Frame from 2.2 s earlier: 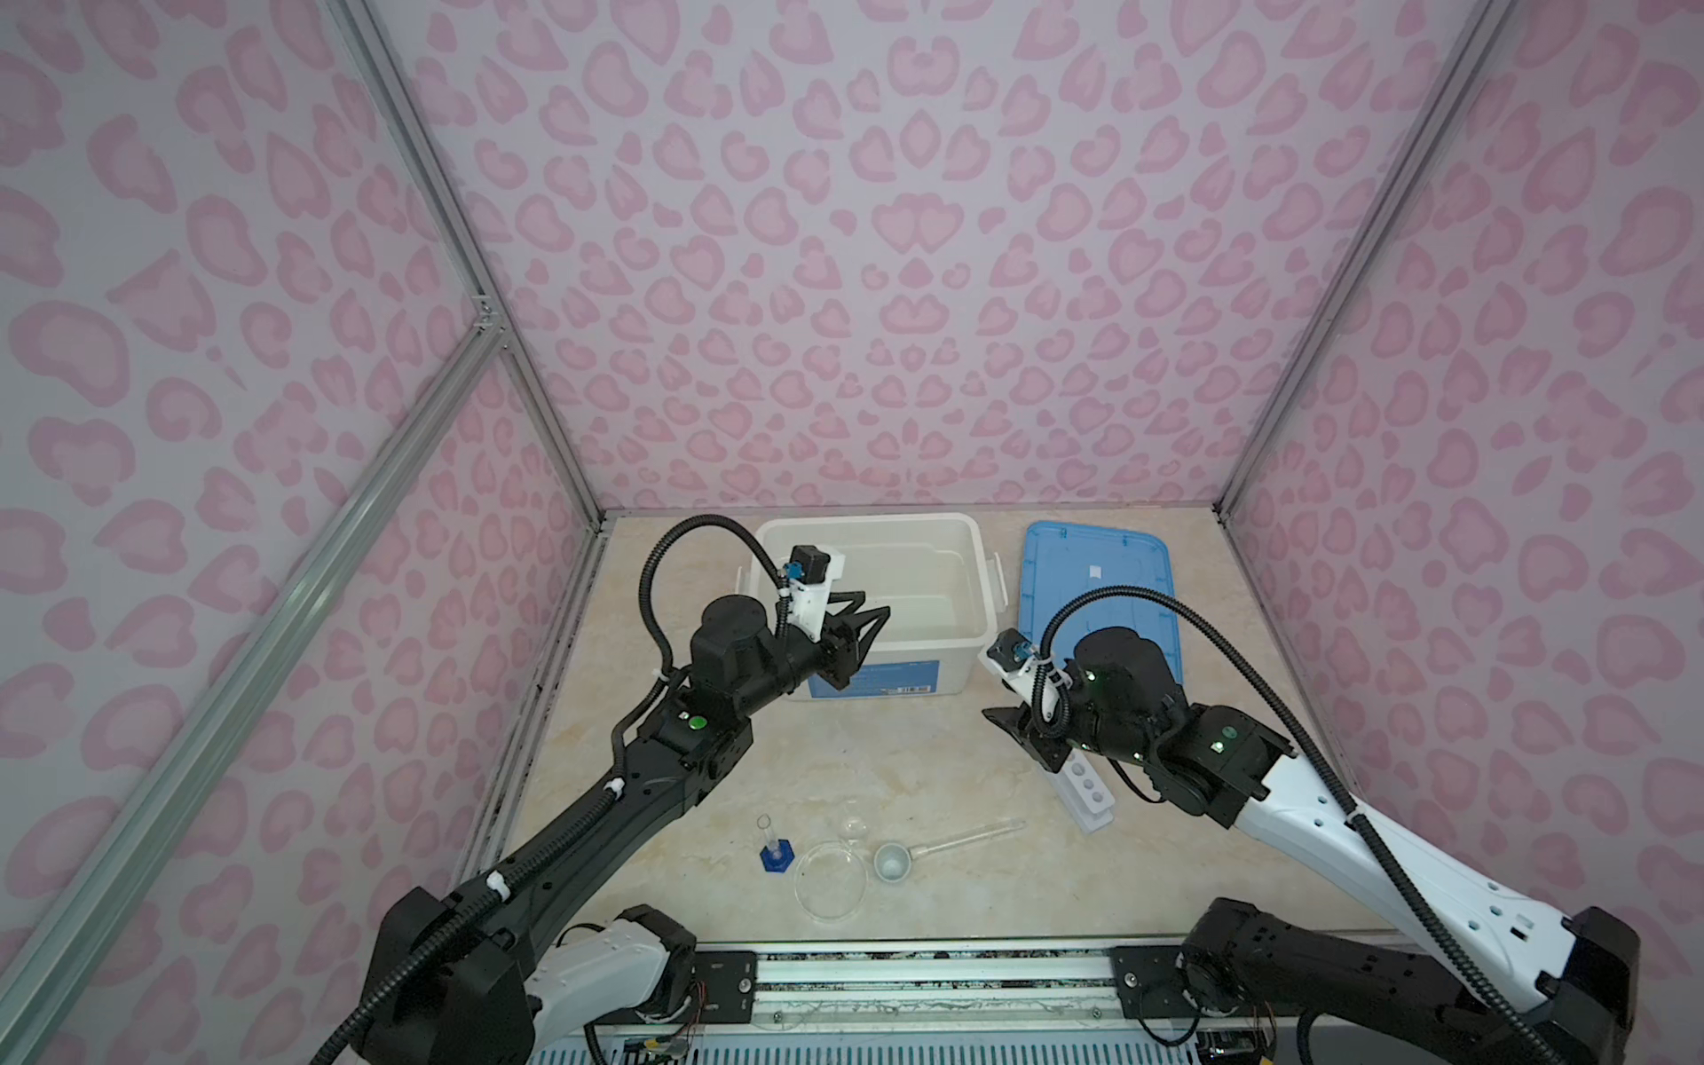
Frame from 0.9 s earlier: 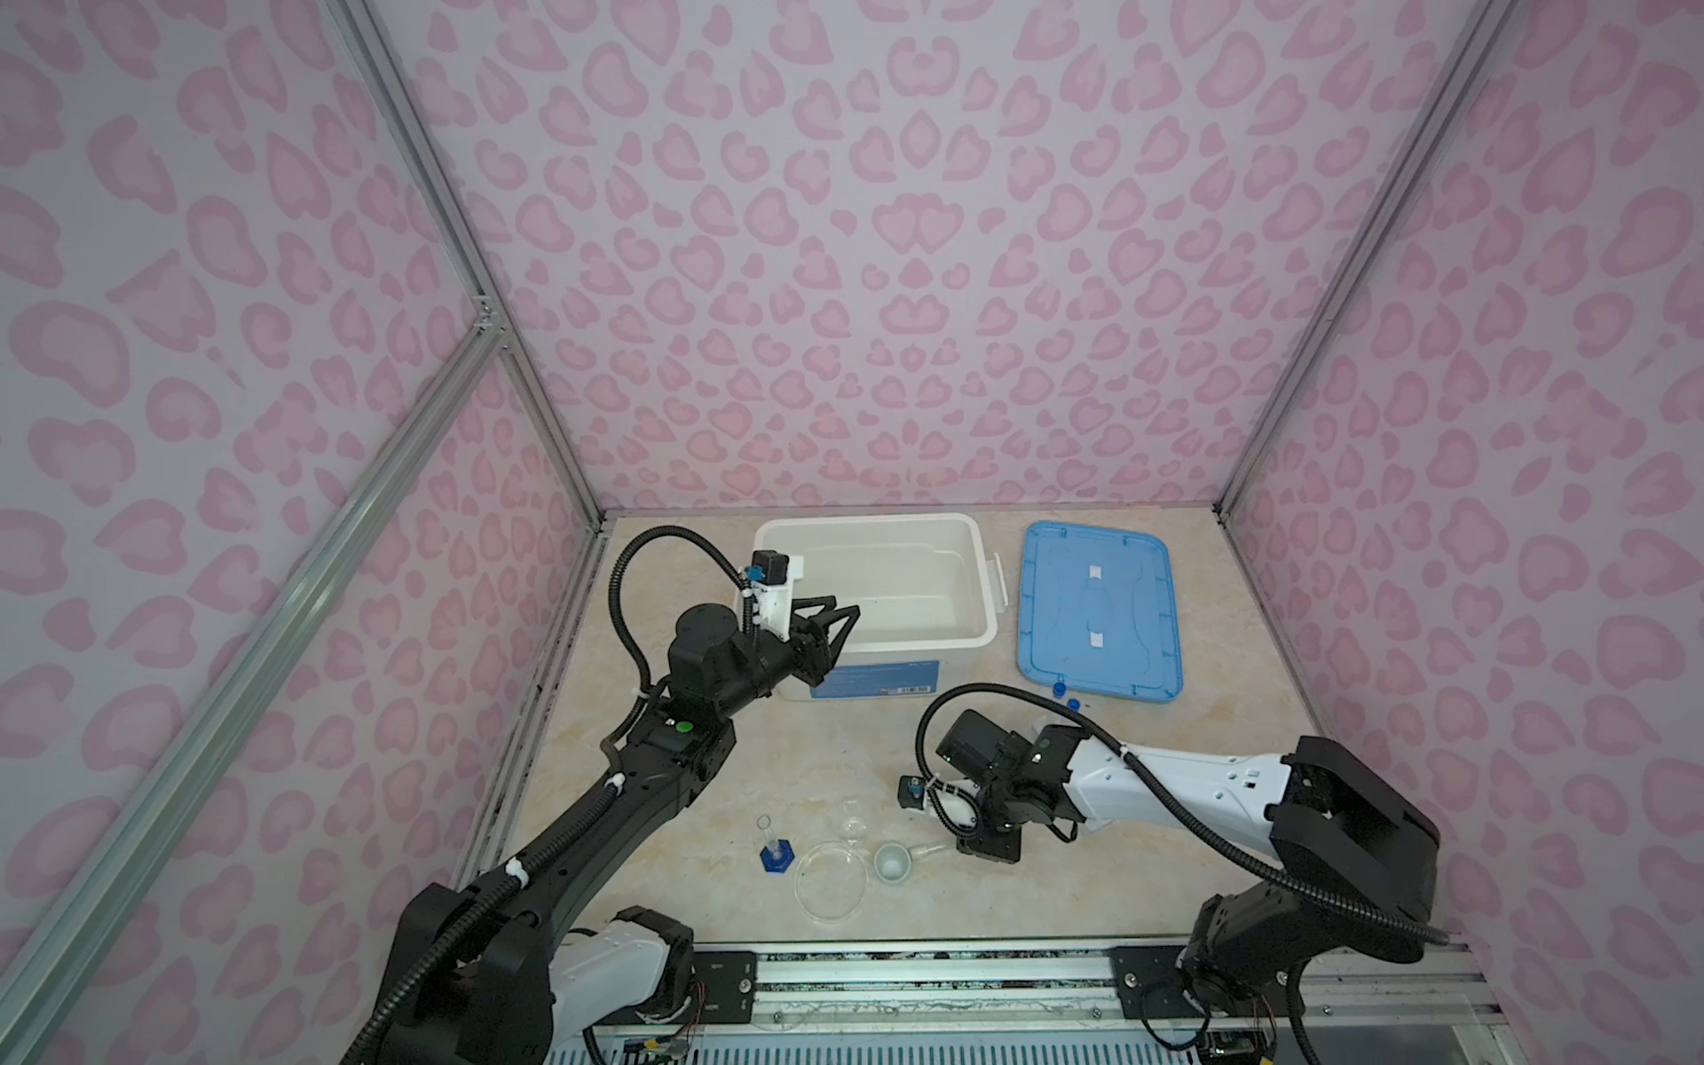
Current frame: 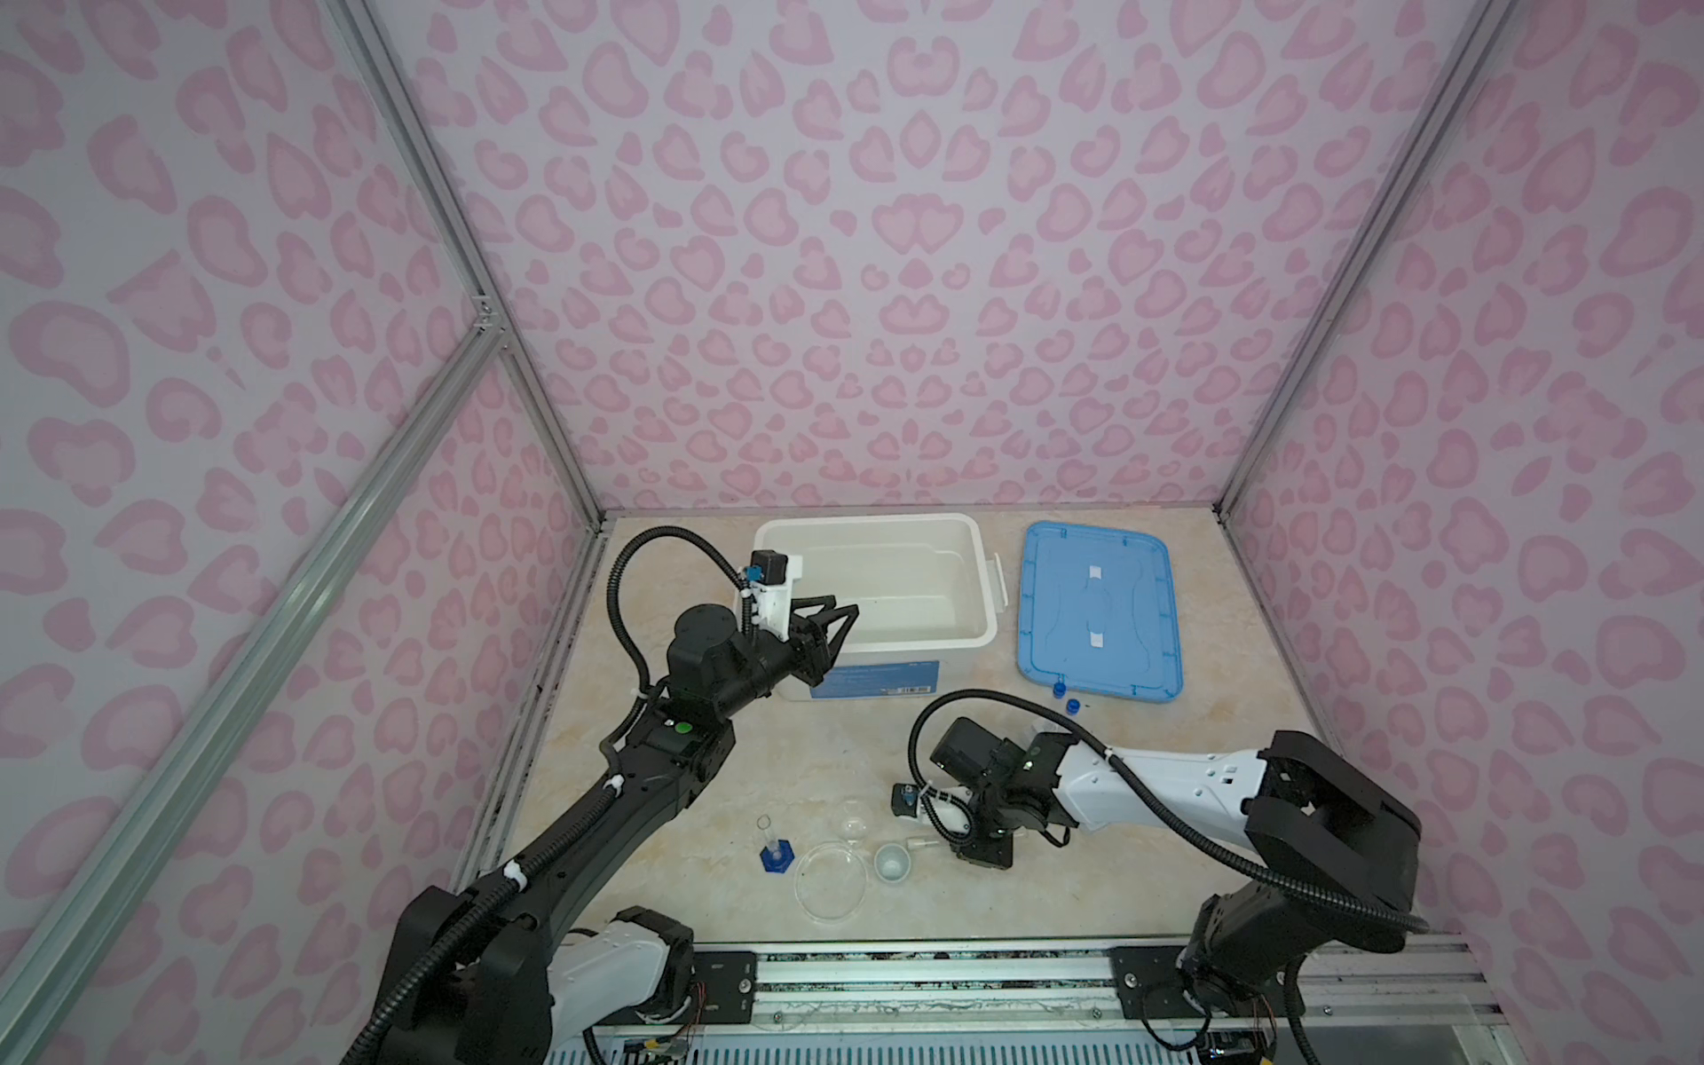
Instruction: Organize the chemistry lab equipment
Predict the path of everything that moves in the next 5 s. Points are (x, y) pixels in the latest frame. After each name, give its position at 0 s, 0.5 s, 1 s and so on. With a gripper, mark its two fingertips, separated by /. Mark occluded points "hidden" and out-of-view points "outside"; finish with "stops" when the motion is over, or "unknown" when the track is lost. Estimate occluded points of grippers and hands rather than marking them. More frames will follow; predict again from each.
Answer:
clear glass test tube: (967, 839) (964, 828) (962, 767) (958, 698) (965, 664) stops
robot's left gripper: (835, 600)/(857, 610) (835, 600)/(855, 609) (851, 595)/(870, 607) (903, 611)/(919, 626) (939, 616)/(954, 631) (949, 621)/(959, 632) stops
robot's right gripper: (957, 851)/(958, 836) (959, 840)/(960, 831) (953, 769)/(956, 761) (959, 697)/(964, 692) (959, 667)/(964, 662) (952, 665)/(957, 660) (950, 662)/(955, 657) (950, 659)/(956, 654) (950, 657)/(956, 652) (952, 661)/(968, 647) (1001, 656)/(1020, 644)

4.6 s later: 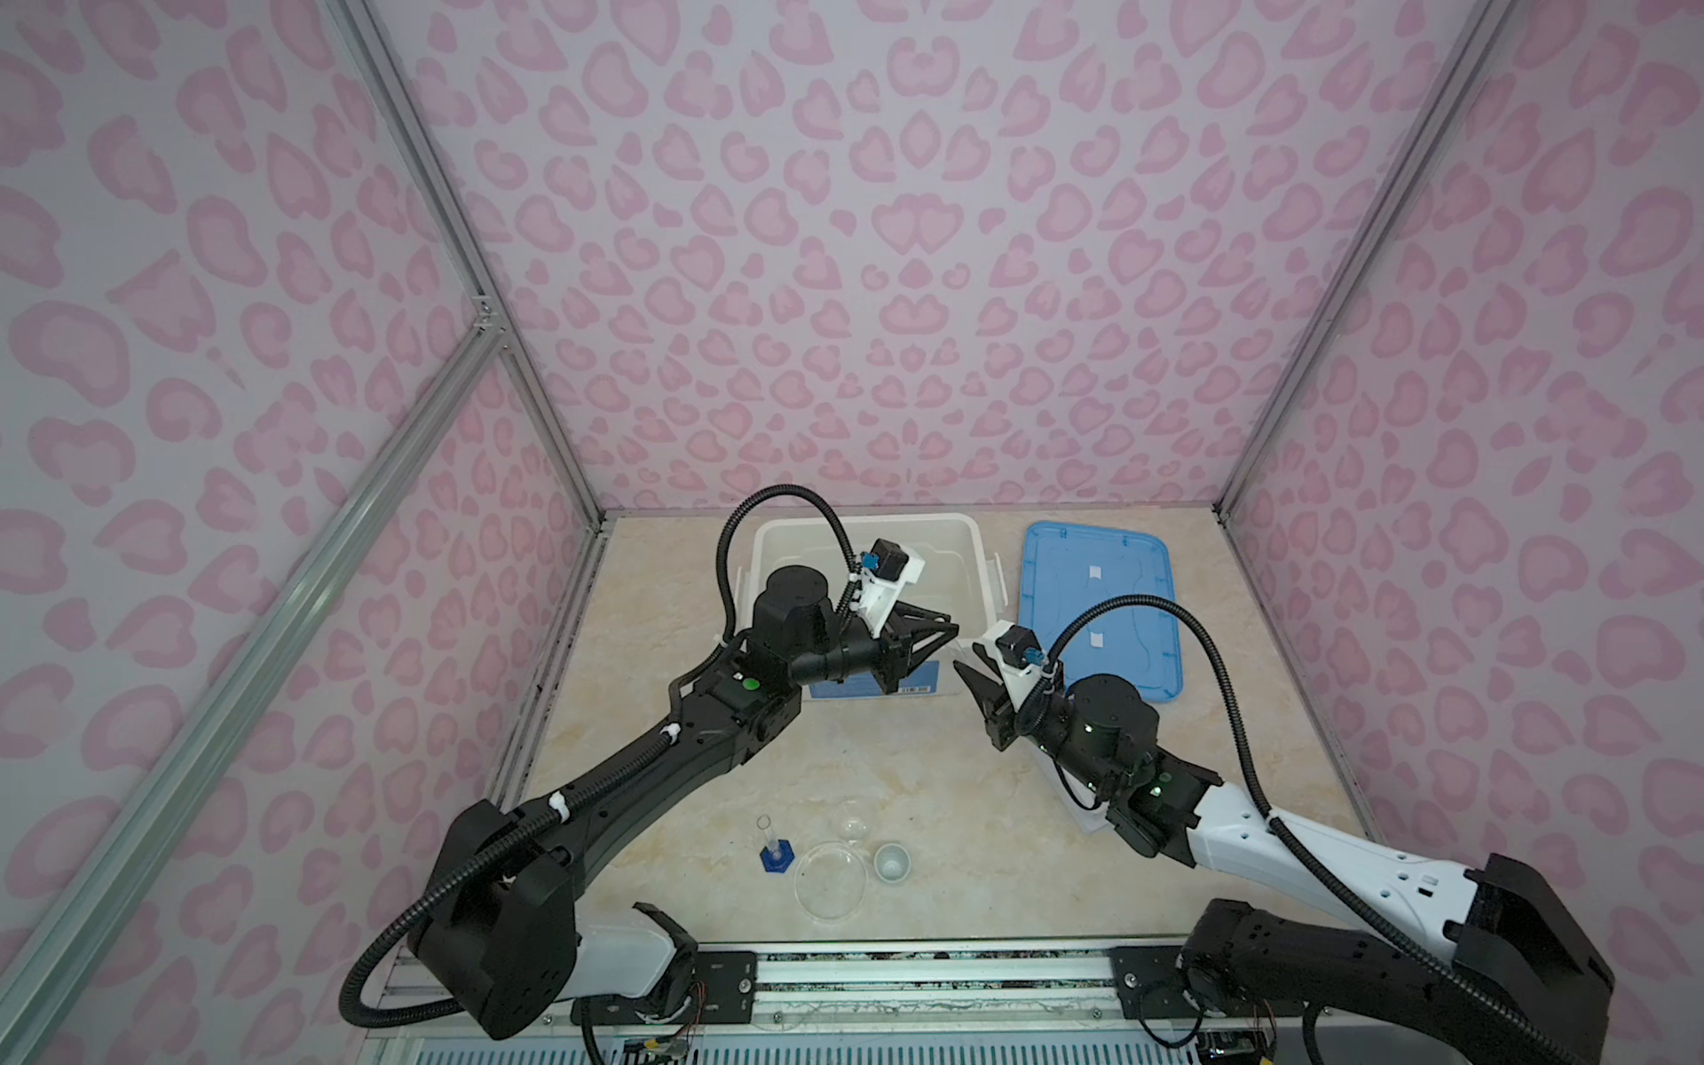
clear glass test tube: (958, 652) (973, 666) (1031, 695) (1069, 721) (1078, 732) (1078, 735) (1078, 736) stops
robot's left gripper: (949, 621)/(956, 630) (967, 628)/(975, 638) (1040, 668)/(1047, 680) (1090, 695)/(1096, 709) (1106, 706)/(1112, 719) (1104, 704)/(1111, 717) (1105, 703)/(1111, 715) (1102, 706)/(1108, 718) (1098, 714)/(1104, 726) (1095, 708)/(1104, 726) (1094, 700)/(1108, 728)
robot's right gripper: (957, 661)/(974, 647) (1015, 652)/(1035, 640) (1125, 624)/(1148, 620) (1135, 632)/(1157, 630) stops

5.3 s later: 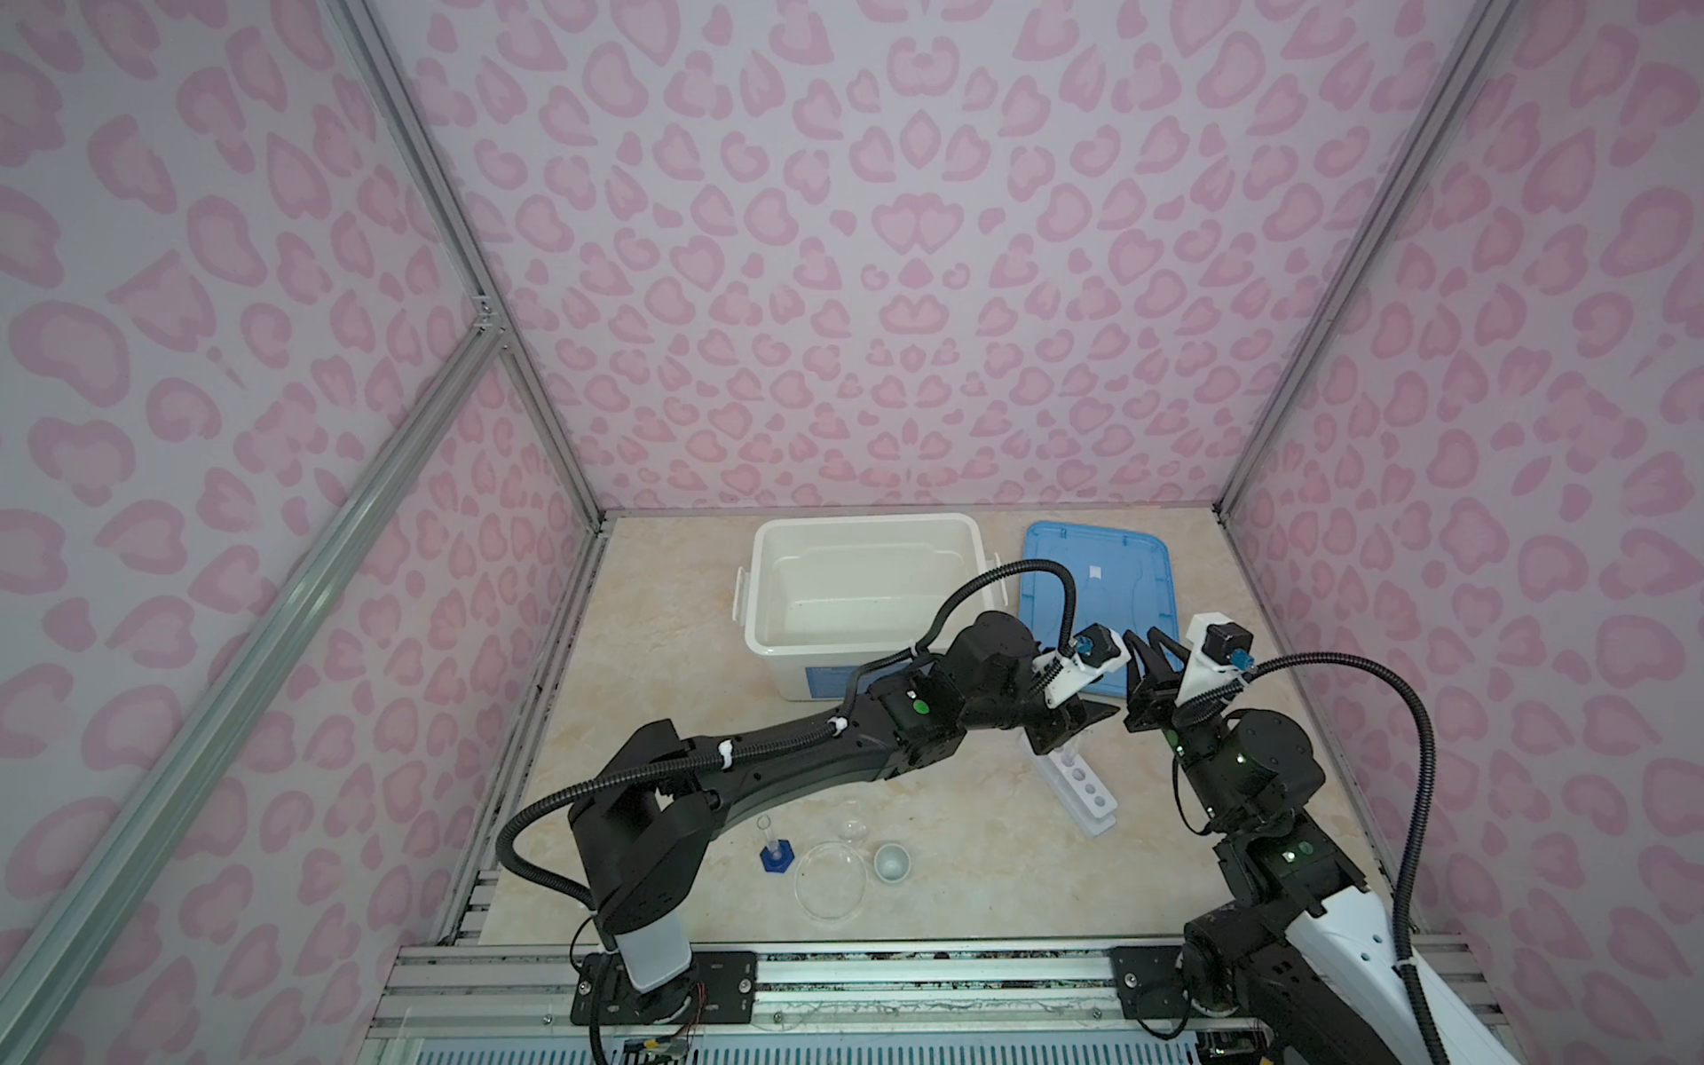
graduated cylinder with blue base: (772, 841) (772, 841) (772, 841) (772, 841) (772, 841) (772, 841) (772, 841) (772, 842) (770, 845) (772, 834) (785, 769)
robot's left gripper: (1103, 679)/(1118, 711) (1003, 610)/(1024, 638) (793, 575)/(843, 591) (652, 630)/(710, 611) (663, 650)/(719, 629) (658, 646)/(714, 626) (659, 645)/(716, 626) (661, 645)/(717, 626) (661, 645)/(717, 626) (660, 644)/(716, 626) (665, 627)/(720, 614)
robot's right gripper: (1127, 633)/(1148, 631) (1077, 631)/(1098, 624) (948, 705)/(962, 684) (845, 789)/(855, 755) (800, 823)/(805, 788) (773, 835)/(775, 808) (765, 841)/(766, 818) (764, 841)/(765, 823) (760, 837)/(761, 824) (760, 828)/(761, 820) (777, 764)/(778, 756)

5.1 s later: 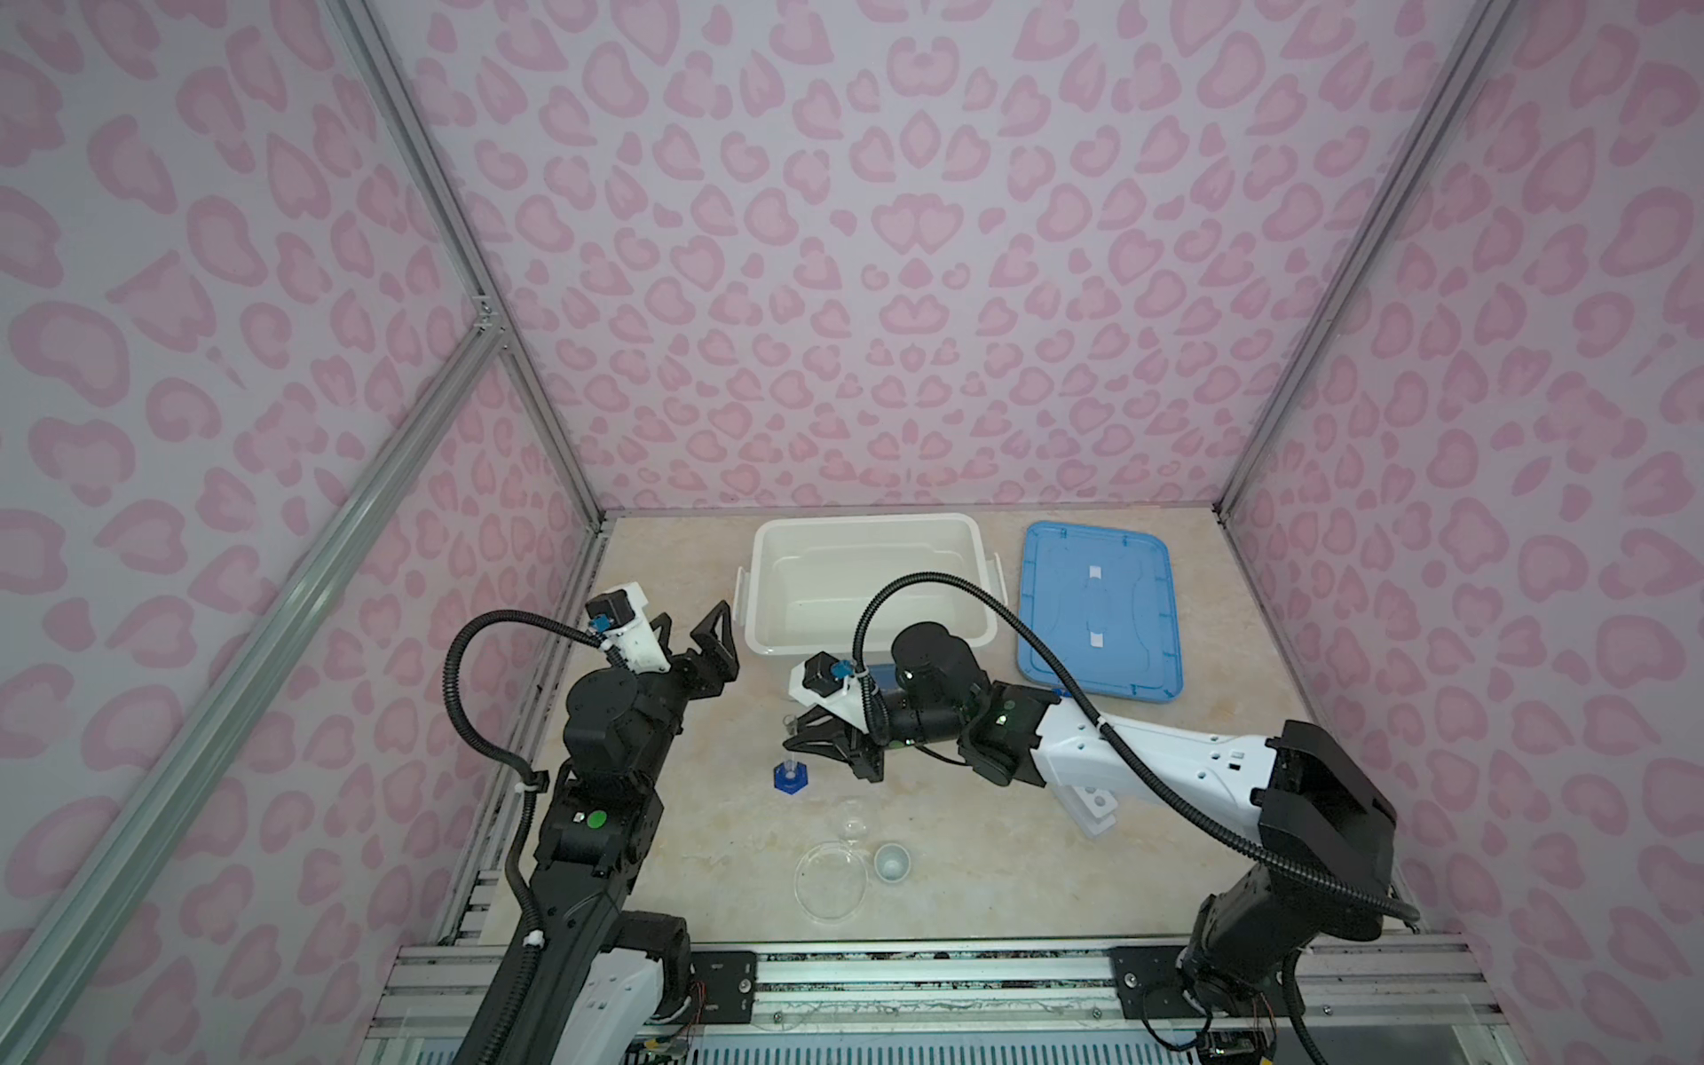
graduated cylinder with blue base: (788, 756) (812, 610) (801, 571) (795, 570) (794, 583) stops
robot's left gripper: (668, 616)/(725, 606) (712, 601)/(768, 609) (717, 618)/(773, 635) (714, 633)/(771, 652) stops
robot's right gripper: (786, 741)/(788, 733) (811, 597)/(814, 590) (799, 544)/(803, 538) (789, 555)/(792, 550) (789, 571)/(792, 566) (787, 579)/(789, 574) (787, 586)/(791, 580) (784, 584)/(789, 574) (782, 583)/(788, 573) (781, 580)/(788, 565) (785, 566)/(793, 550)

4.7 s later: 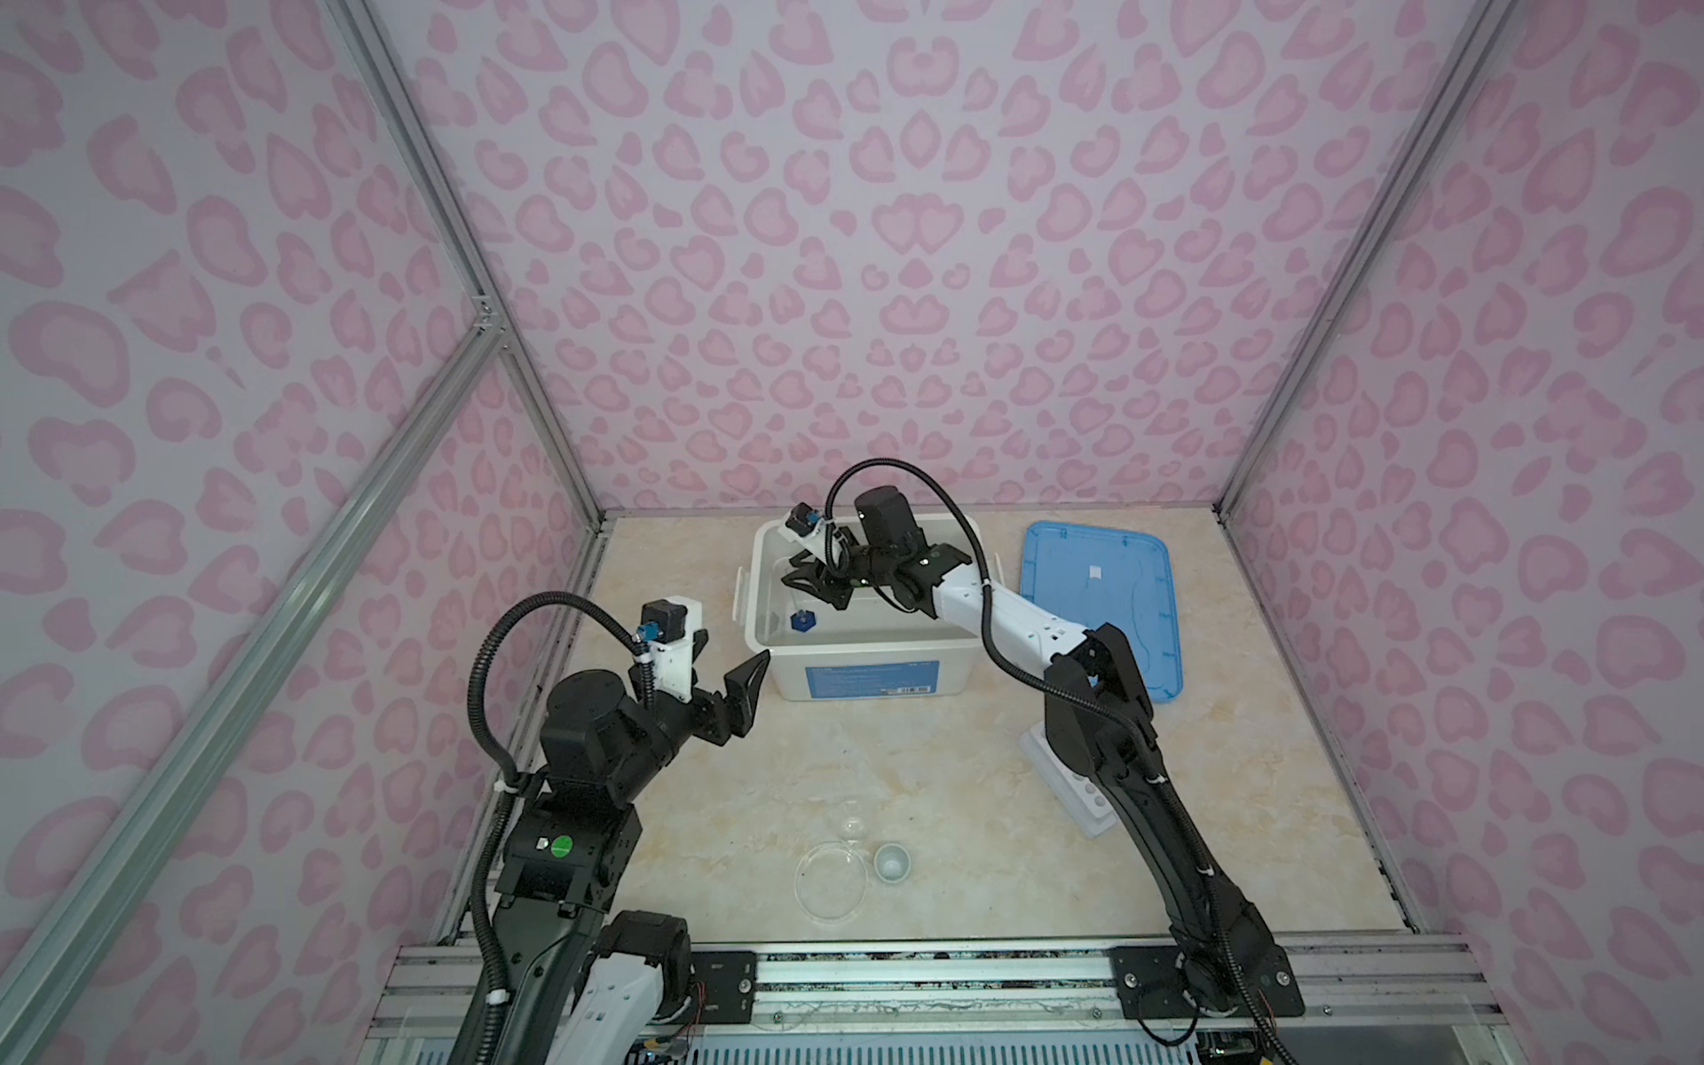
small clear glass flask: (852, 825) (852, 825) (852, 825) (852, 825) (852, 825) (852, 825) (852, 825) (852, 822) (851, 804) (850, 787) (855, 723)
robot's left gripper: (708, 634)/(766, 654) (711, 632)/(769, 652) (745, 619)/(800, 642) (775, 601)/(827, 628) (774, 614)/(825, 641) (748, 609)/(804, 630) stops
robot's right gripper: (783, 579)/(789, 563) (795, 557)/(802, 541) (852, 569)/(865, 548) (899, 652)/(915, 630) (876, 787)/(889, 764) (858, 822)/(870, 801) (858, 816)/(868, 798) (855, 817)/(862, 804) (854, 810)/(856, 805) (852, 791)/(853, 789) (860, 710)/(861, 709)

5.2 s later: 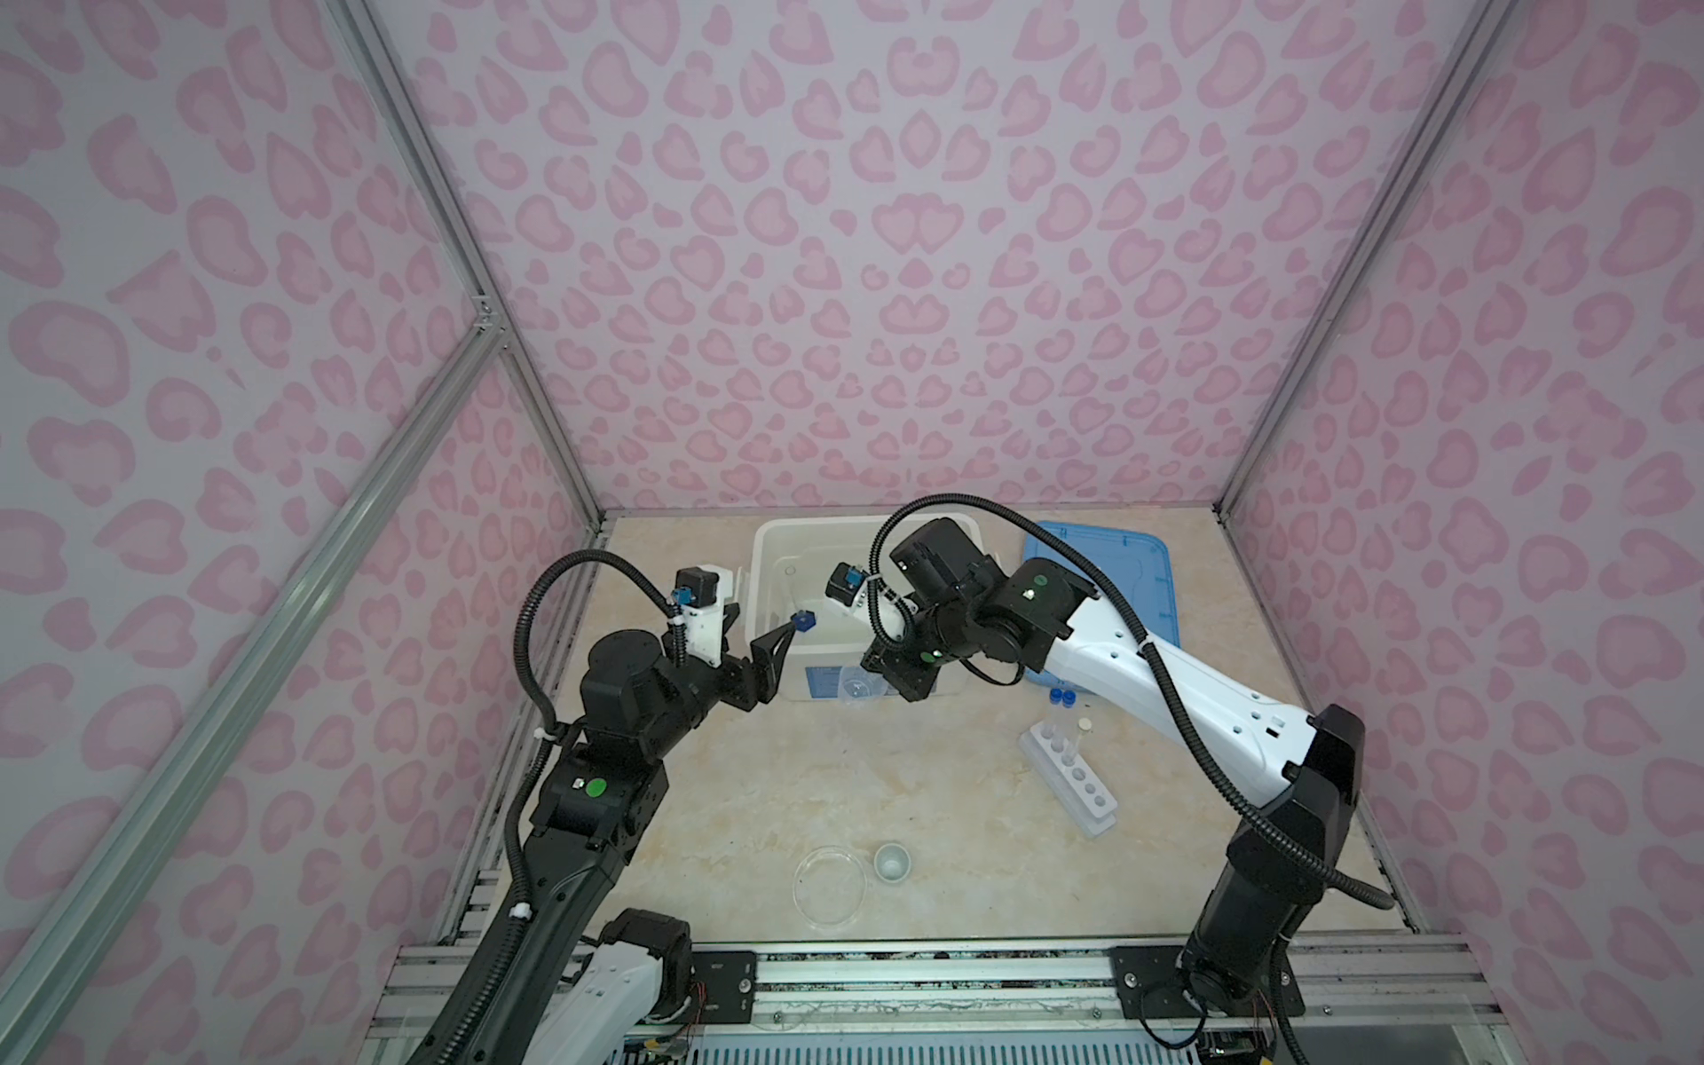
small clear glass flask: (860, 679) (844, 599) (825, 610) (815, 618) (809, 625) stops
robot's right gripper: (866, 664)/(867, 662) (849, 583)/(850, 582) (836, 598)/(836, 597) (817, 610)/(817, 609) (806, 613)/(807, 612) (803, 613)/(803, 612) (803, 614)/(803, 613) (805, 618)/(806, 617) (805, 617)/(806, 614) (794, 592)/(803, 578) (820, 561)/(829, 545)

